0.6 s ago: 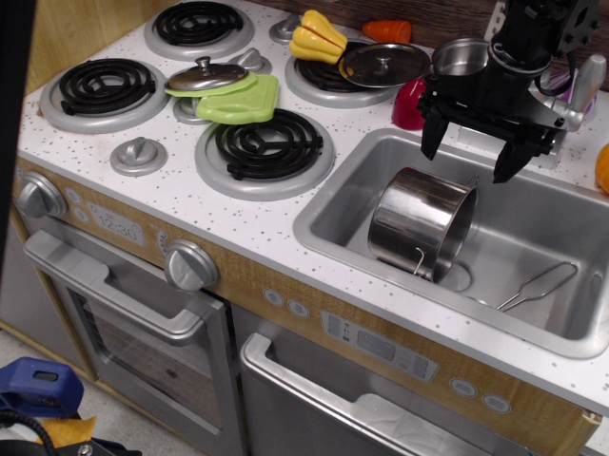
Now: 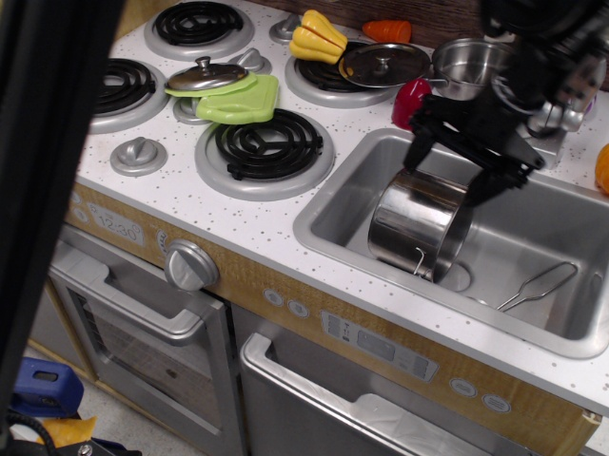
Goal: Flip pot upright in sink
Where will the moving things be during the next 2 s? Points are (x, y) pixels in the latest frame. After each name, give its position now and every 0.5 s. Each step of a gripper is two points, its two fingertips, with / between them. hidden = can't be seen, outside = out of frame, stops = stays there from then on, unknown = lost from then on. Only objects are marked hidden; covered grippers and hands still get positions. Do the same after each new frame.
stainless steel pot: (422, 225) (411, 222) (407, 222) (402, 217) (426, 222)
black robot gripper: (407, 170)/(468, 204) (400, 171)/(452, 210) (391, 181)/(437, 225) (372, 183)/(406, 212) (379, 199)/(399, 209)

